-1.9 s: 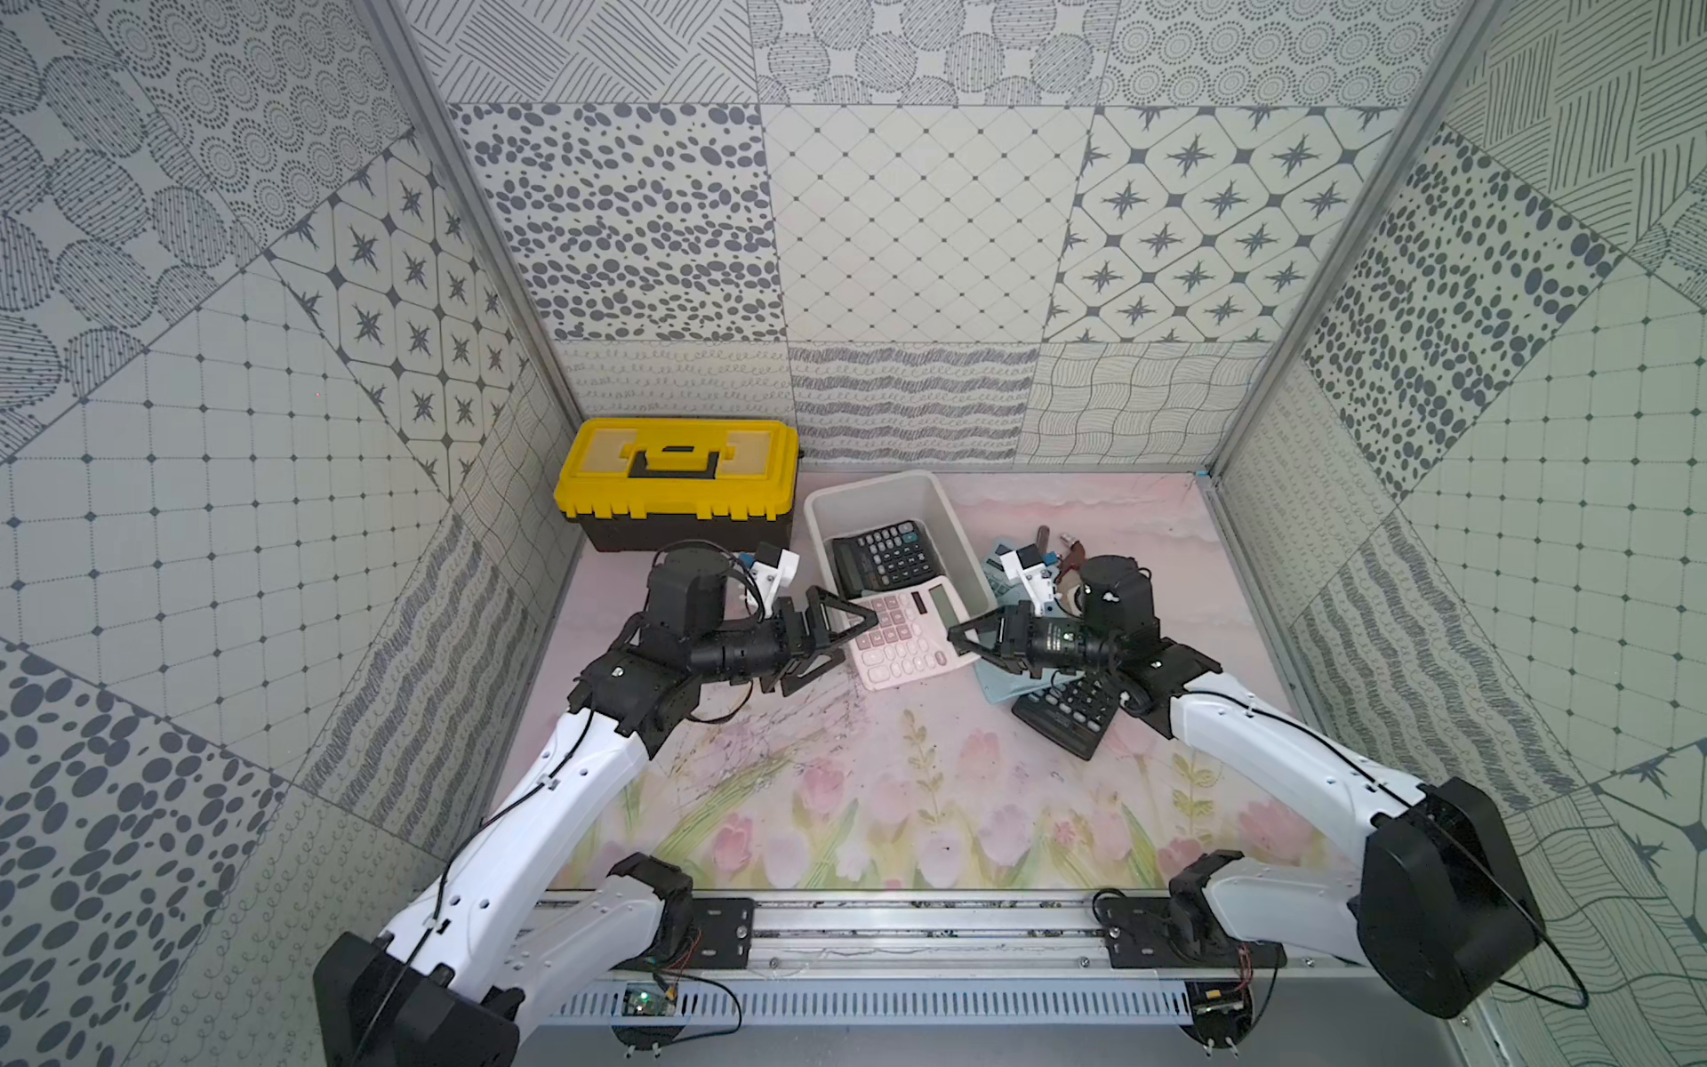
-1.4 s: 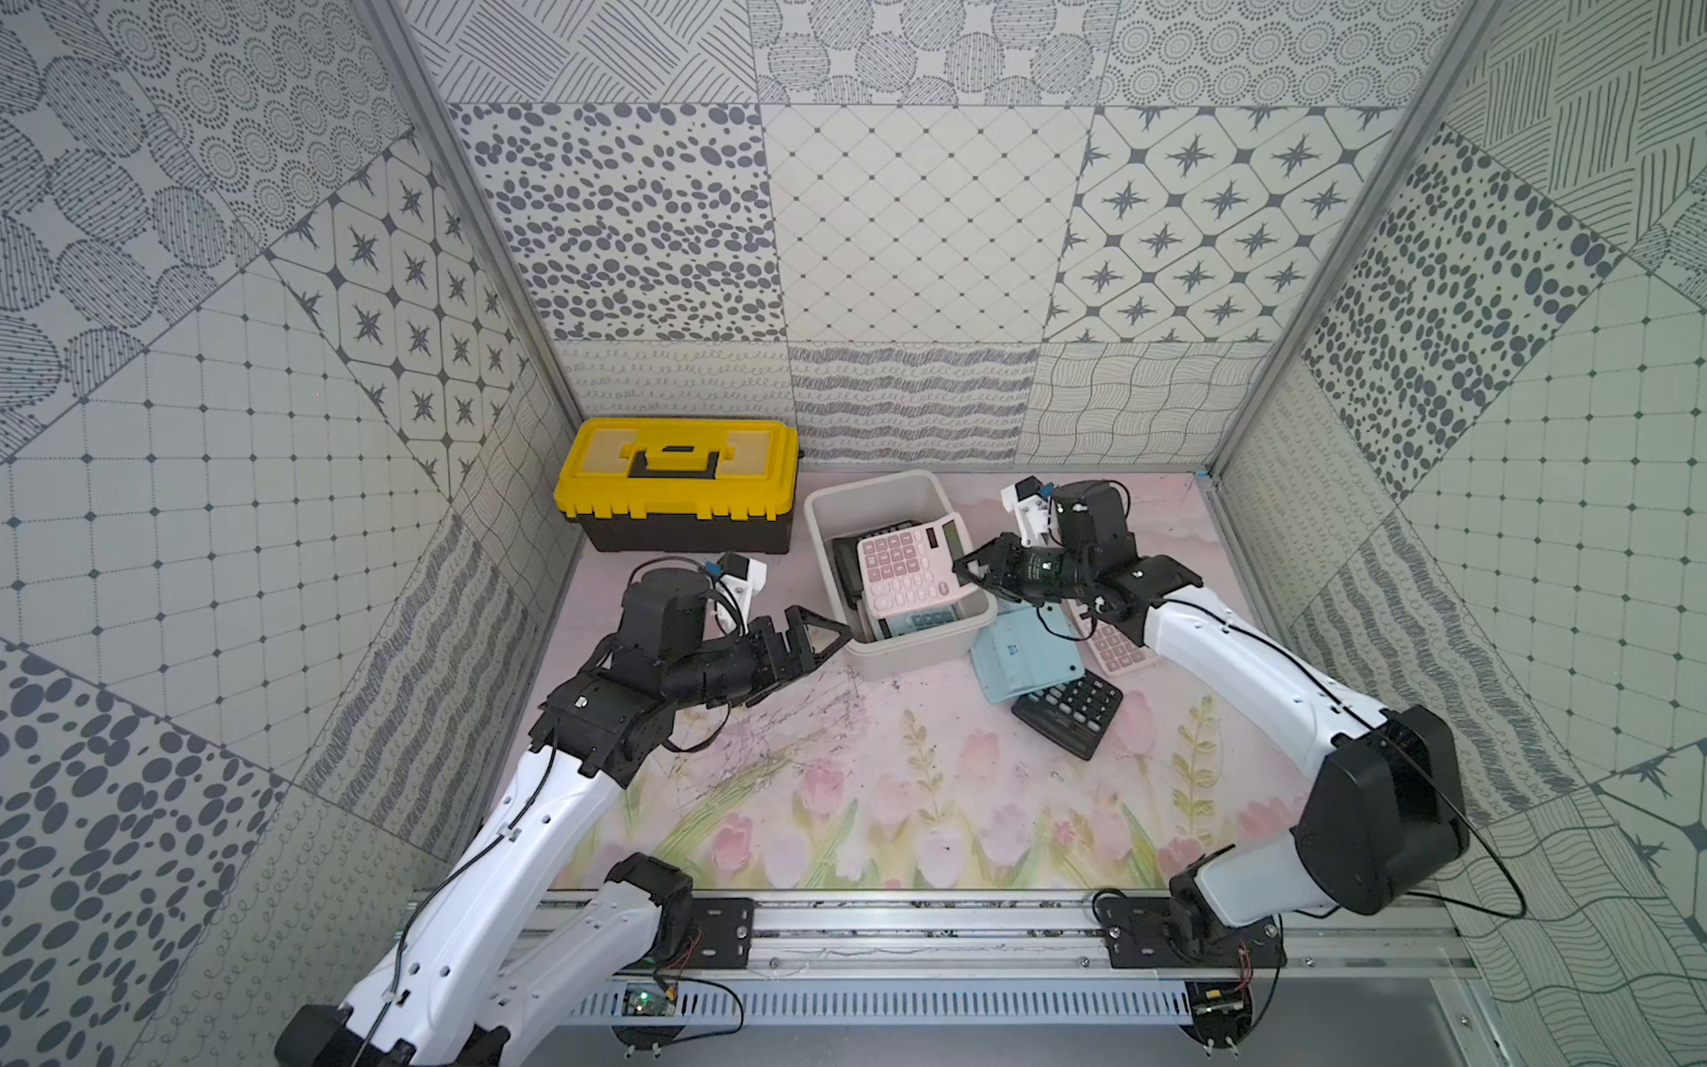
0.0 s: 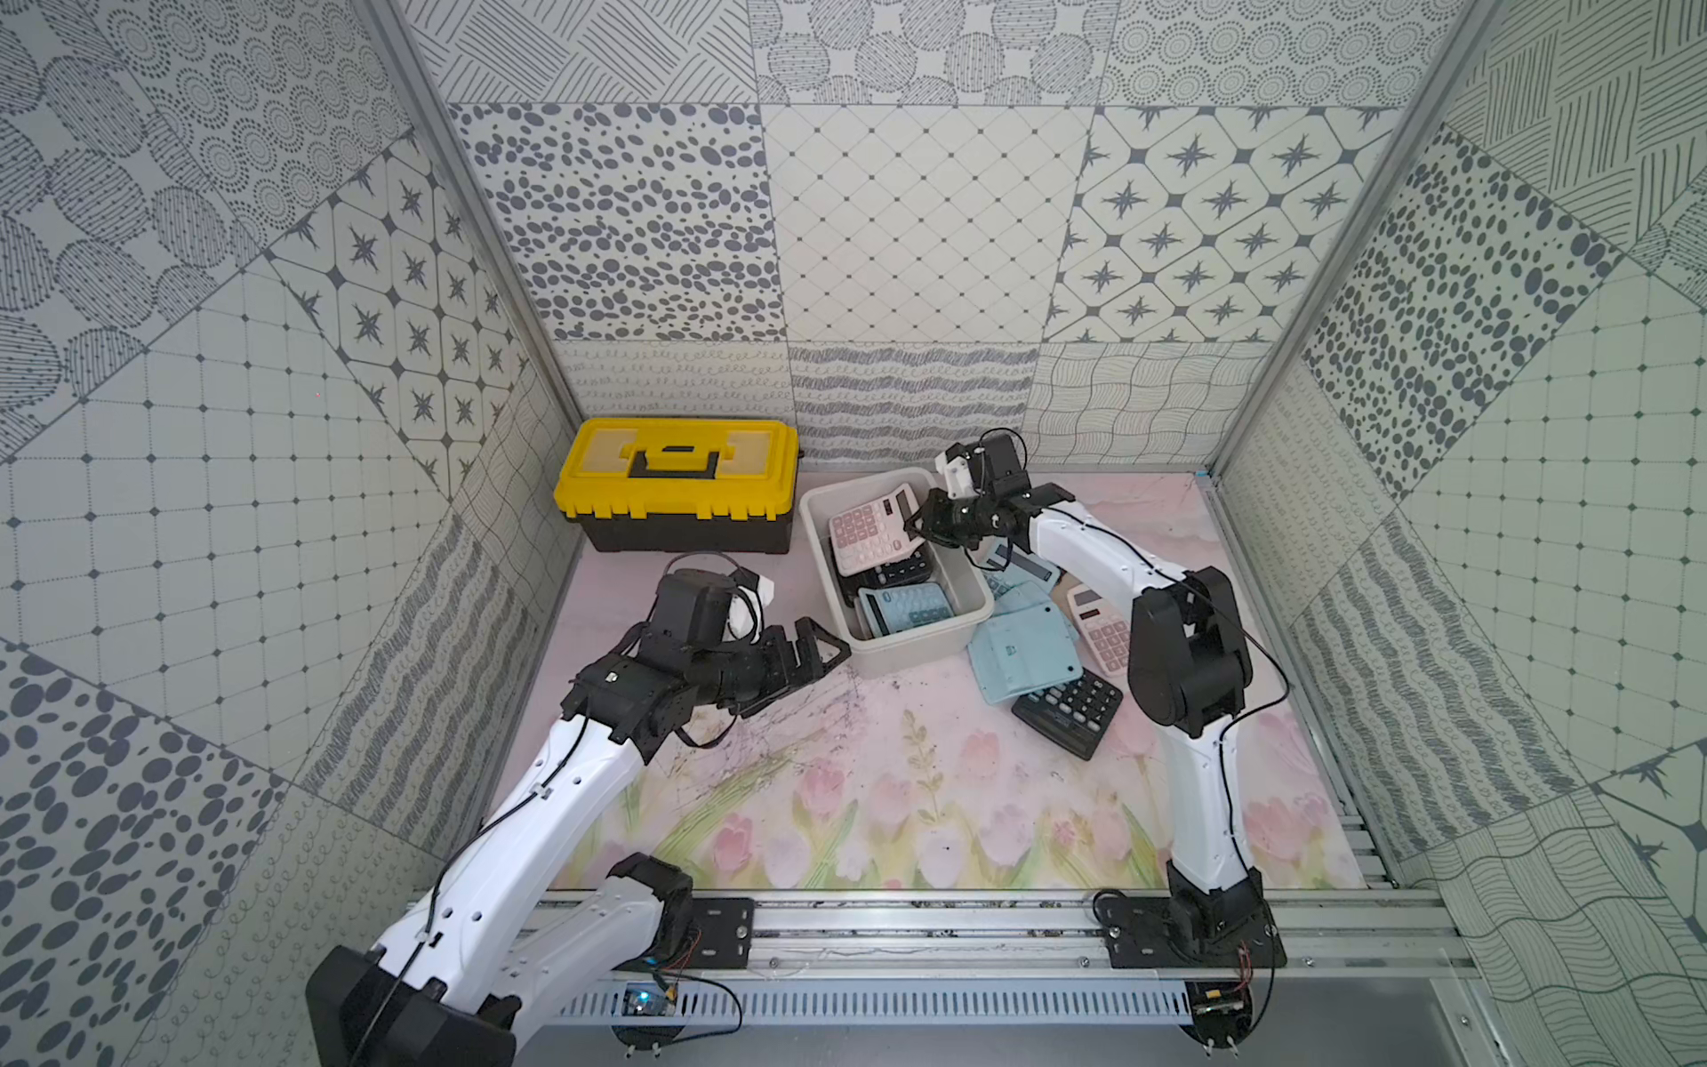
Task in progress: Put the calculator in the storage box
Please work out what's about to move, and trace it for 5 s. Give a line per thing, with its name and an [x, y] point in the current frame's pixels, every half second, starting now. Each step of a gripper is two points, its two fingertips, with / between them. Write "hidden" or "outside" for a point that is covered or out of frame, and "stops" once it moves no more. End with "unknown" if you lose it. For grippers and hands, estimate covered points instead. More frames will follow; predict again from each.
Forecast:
white storage box: [896, 566] [892, 563] [891, 563] [887, 563] [874, 566] [862, 571] stops
robot's left gripper: [799, 675]/[847, 649] [805, 680]/[852, 653] [822, 696]/[870, 668] [835, 698]/[885, 671] [828, 695]/[878, 667] [840, 701]/[893, 679] [902, 733]/[965, 730] [955, 716]/[1020, 715] [965, 689]/[1027, 688] [975, 685]/[1034, 687] [981, 688]/[1039, 690]
robot's right gripper: [904, 526]/[911, 529] [895, 513]/[914, 522] [927, 482]/[952, 495] [954, 556]/[980, 571] [910, 585]/[932, 597] [1016, 577]/[1036, 597] [1070, 603]/[1090, 628] [1061, 624]/[1080, 646] [1046, 640]/[1064, 660] [1029, 647]/[1045, 663] [1031, 649]/[1035, 655]

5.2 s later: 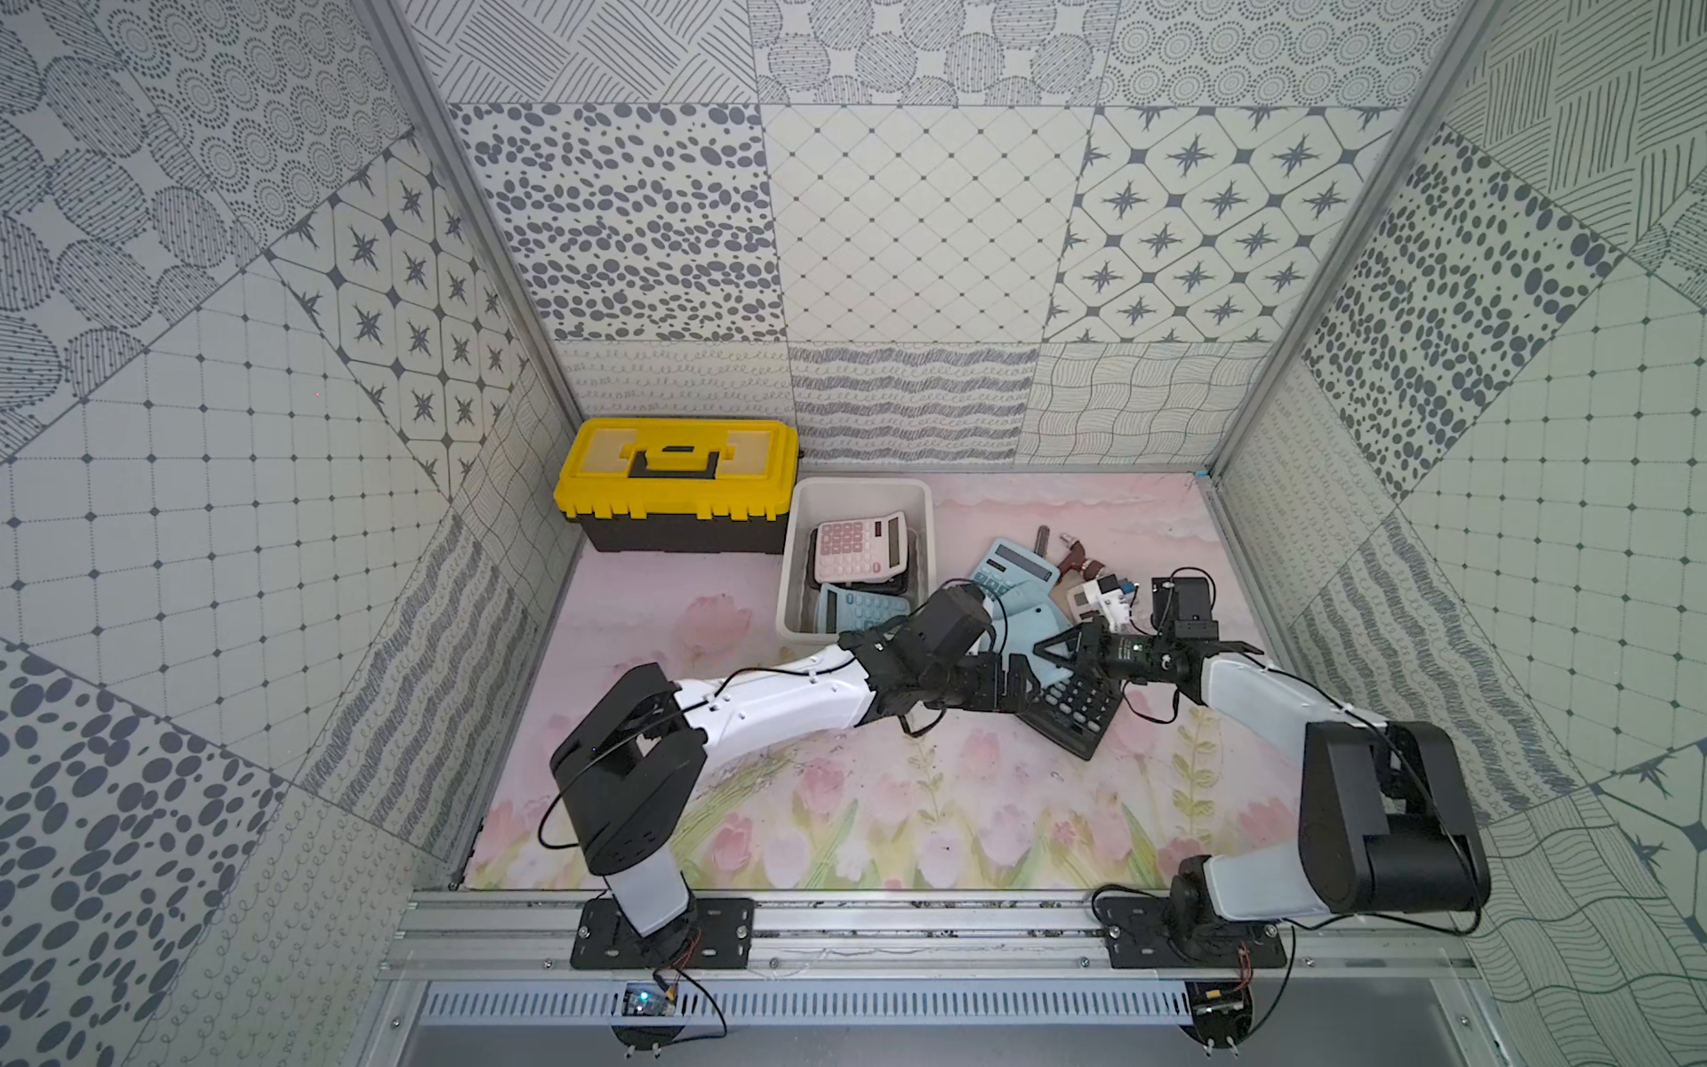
light blue calculator: [1019, 654] [1014, 653] [1002, 665] [989, 671] [974, 670] [973, 667] [986, 637] [920, 617] [909, 637] [915, 654] [923, 659]
robot's left gripper: [978, 681]/[1037, 684] [931, 657]/[994, 652] [897, 646]/[956, 623] [917, 660]/[972, 614] [951, 673]/[976, 650] [968, 669]/[972, 666] [959, 653]/[966, 648] [891, 627]/[897, 624] [865, 636]/[869, 633] [876, 662]/[879, 658] [881, 661]/[883, 657]
robot's right gripper: [1034, 650]/[1039, 655] [1020, 654]/[1026, 656] [1008, 678]/[1016, 675] [991, 694]/[1001, 685] [971, 687]/[981, 676] [963, 693]/[994, 663] [982, 703]/[1040, 657] [1008, 642]/[1056, 634] [1006, 614]/[1024, 625] [986, 603]/[996, 616] [960, 600]/[966, 609]

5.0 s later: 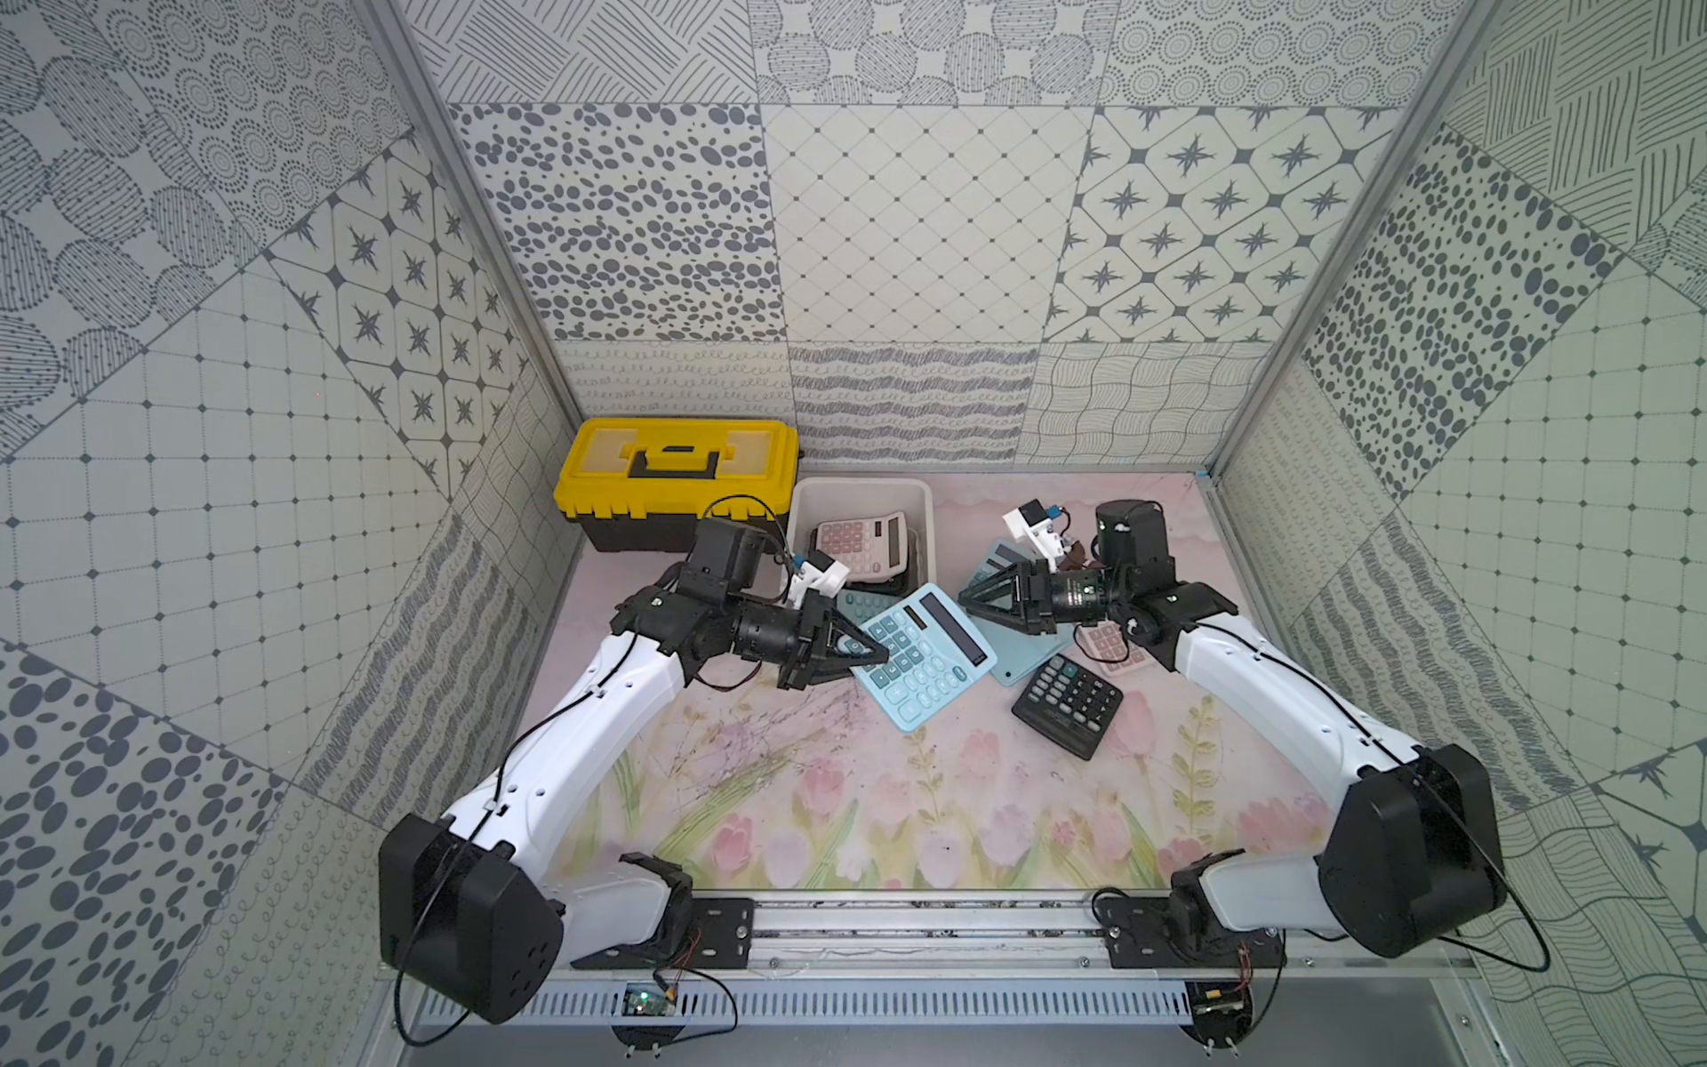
light blue calculator: [923, 659] [923, 659] [923, 659] [924, 639] [925, 620] [908, 595] [879, 596] [855, 599] [852, 606] [861, 606] [872, 608]
robot's left gripper: [881, 661]/[883, 657] [881, 661]/[884, 656] [881, 662]/[884, 657] [862, 654]/[891, 621] [789, 635]/[839, 604] [762, 652]/[816, 622] [760, 666]/[813, 635] [760, 668]/[813, 635] [762, 672]/[814, 639] [770, 668]/[821, 636] [823, 675]/[878, 653]
robot's right gripper: [960, 600]/[966, 609] [950, 612]/[956, 618] [952, 617]/[954, 618] [961, 616]/[963, 618] [969, 601]/[972, 603] [953, 563]/[958, 567] [910, 568]/[916, 572] [896, 578]/[902, 582] [888, 593]/[894, 597] [876, 577]/[911, 594] [968, 563]/[1019, 589]

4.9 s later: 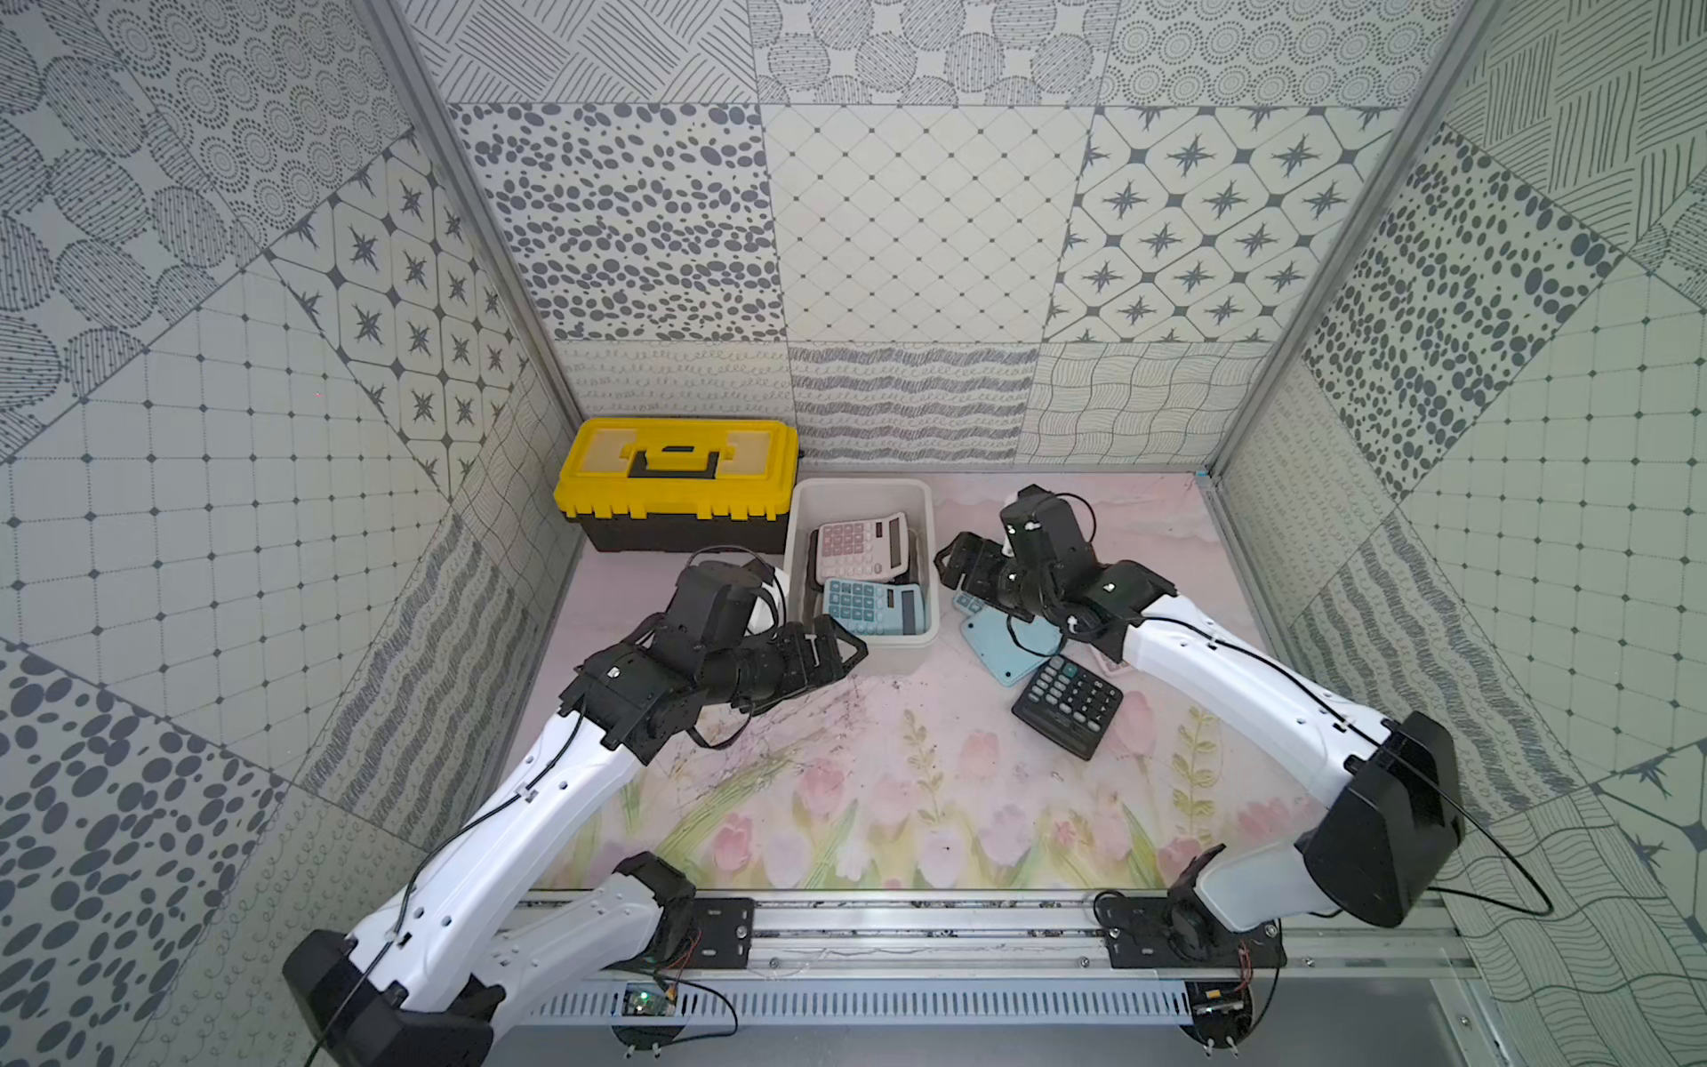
black calculator: [1067, 707] [1067, 707] [1064, 712] [1058, 722] [1040, 744] [1012, 771] [996, 779] [1001, 764] stops
robot's left gripper: [810, 673]/[865, 649] [889, 703]/[950, 689] [950, 728]/[1014, 719] [956, 735]/[1020, 726] [952, 735]/[1016, 727] [935, 762]/[996, 753] [937, 772]/[971, 765] [967, 739]/[996, 732] [950, 731]/[1004, 719] [933, 765]/[988, 756] [942, 775]/[978, 768]
robot's right gripper: [939, 557]/[989, 581] [1068, 605]/[1111, 638] [1082, 615]/[1110, 651] [1068, 629]/[1092, 661] [1058, 669]/[1084, 703] [1017, 728]/[1047, 760] [1007, 735]/[1038, 767] [1013, 740]/[1045, 772] [1022, 722]/[1055, 754] [1026, 673]/[1057, 704] [1017, 686]/[1046, 716]

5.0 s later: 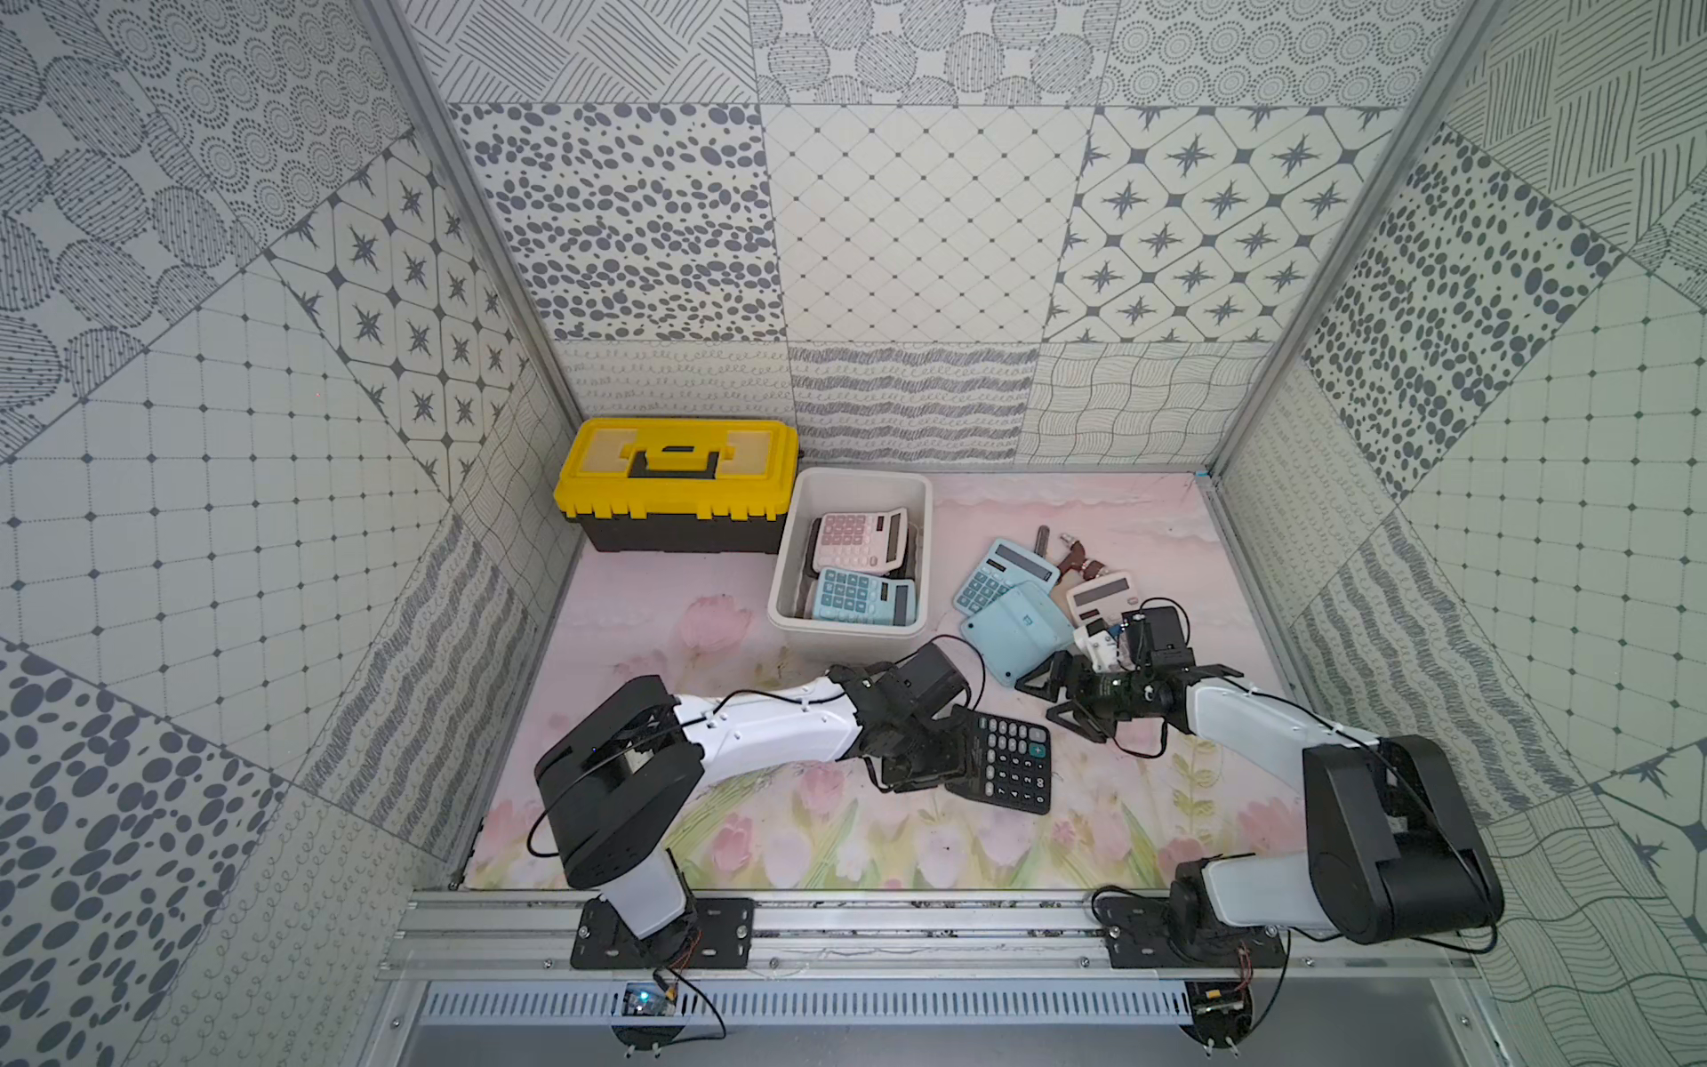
black calculator: [1000, 763] [1005, 758] [1004, 723] [988, 690] [962, 671] [953, 643] [940, 586] [897, 532] [865, 512] [861, 513] [856, 524]
robot's left gripper: [942, 775]/[978, 768] [968, 761]/[978, 759] [981, 734]/[987, 733] [944, 684]/[950, 682] [917, 675]/[920, 672] [899, 668]/[908, 659] [821, 609]/[860, 575] [755, 592]/[803, 556] [763, 598]/[808, 561] [802, 621]/[845, 586] [800, 635]/[845, 602]
robot's right gripper: [1017, 686]/[1046, 716] [1019, 714]/[1050, 744] [1023, 697]/[1053, 727] [1021, 662]/[1034, 688] [1002, 663]/[1005, 679] [987, 658]/[988, 662] [977, 585]/[979, 590] [923, 530]/[927, 535] [883, 504]/[888, 509] [876, 503]/[882, 508] [869, 517]/[875, 522]

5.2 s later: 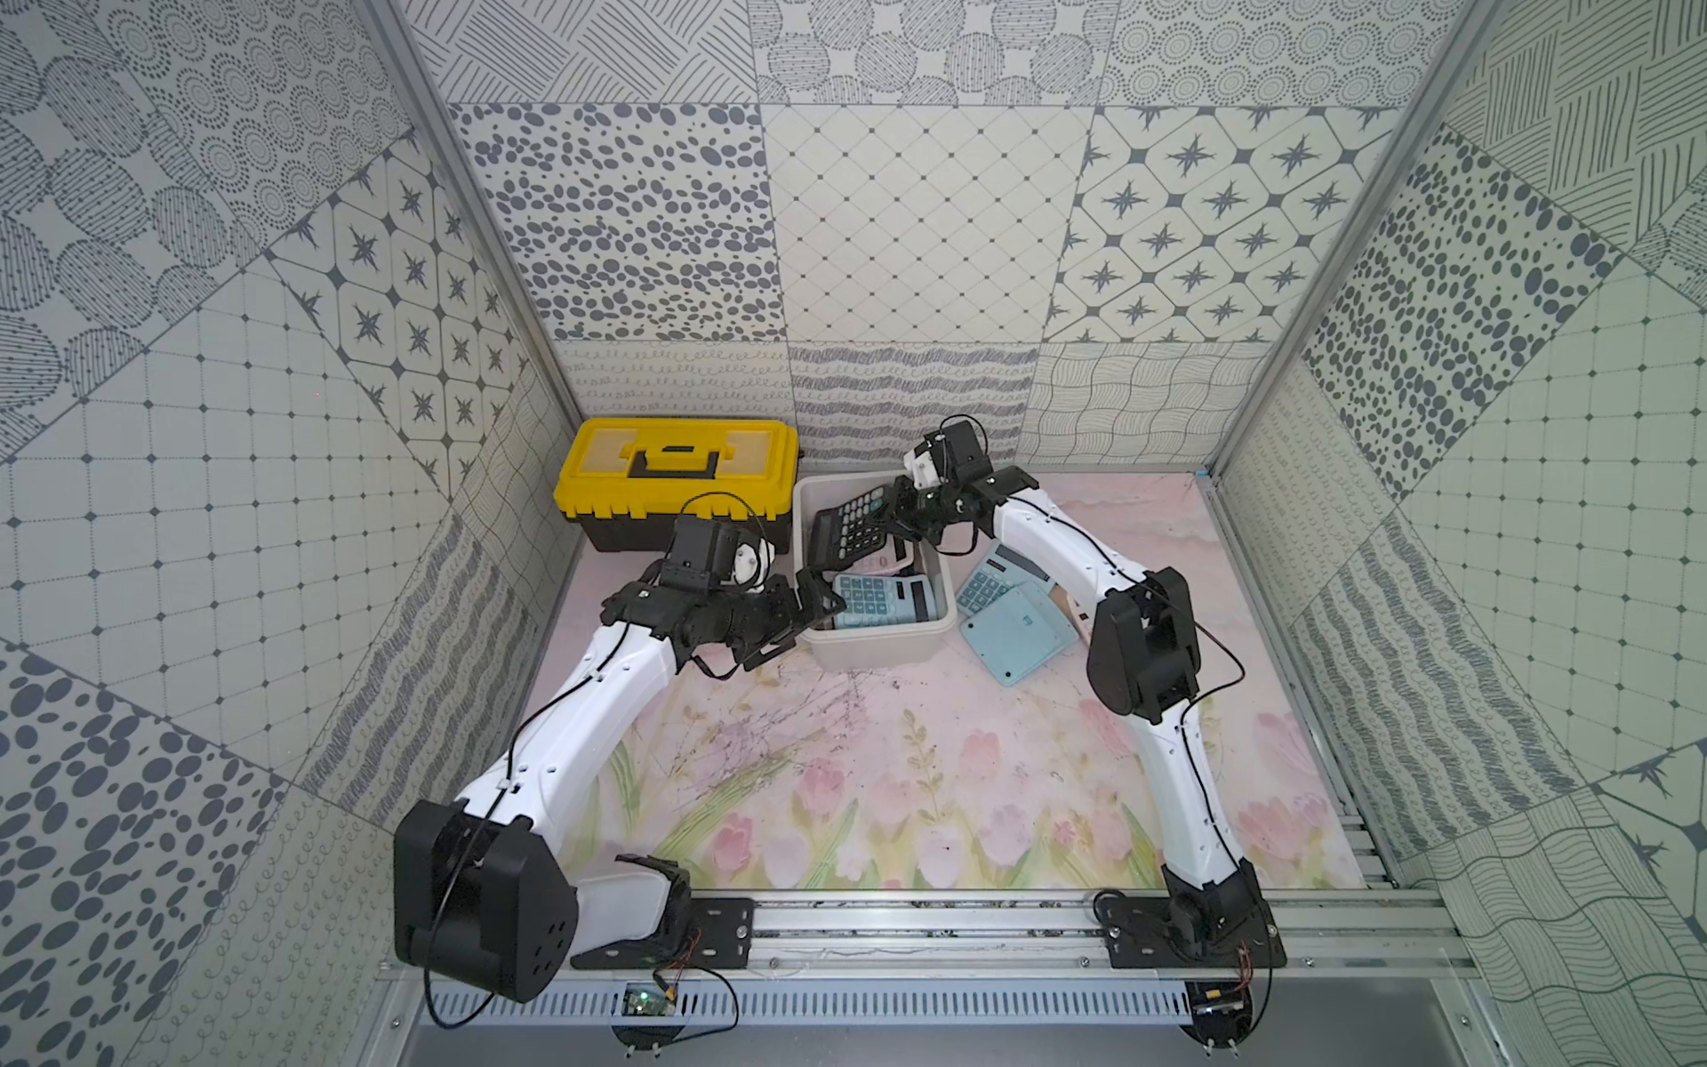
light blue calculator: [1016, 632] [1016, 632] [1016, 632] [1016, 632] [1014, 638] [1000, 680] stops
robot's left gripper: [796, 636]/[841, 604] [790, 638]/[836, 606] [801, 649]/[847, 618] [832, 686]/[885, 665] [820, 701]/[876, 681] [818, 704]/[875, 684] [834, 711]/[891, 694] [881, 713]/[943, 715] [926, 701]/[984, 717] [944, 690]/[999, 712] [974, 721]/[1027, 749]
robot's right gripper: [868, 519]/[875, 523] [873, 501]/[889, 512] [922, 460]/[941, 474] [989, 518]/[1014, 539] [1001, 563]/[1025, 584] [999, 612]/[1023, 632] [1021, 643]/[1047, 665] [1032, 686]/[1059, 715] [1032, 694]/[1057, 725] [1030, 694]/[1054, 725] [1047, 683]/[1066, 717]

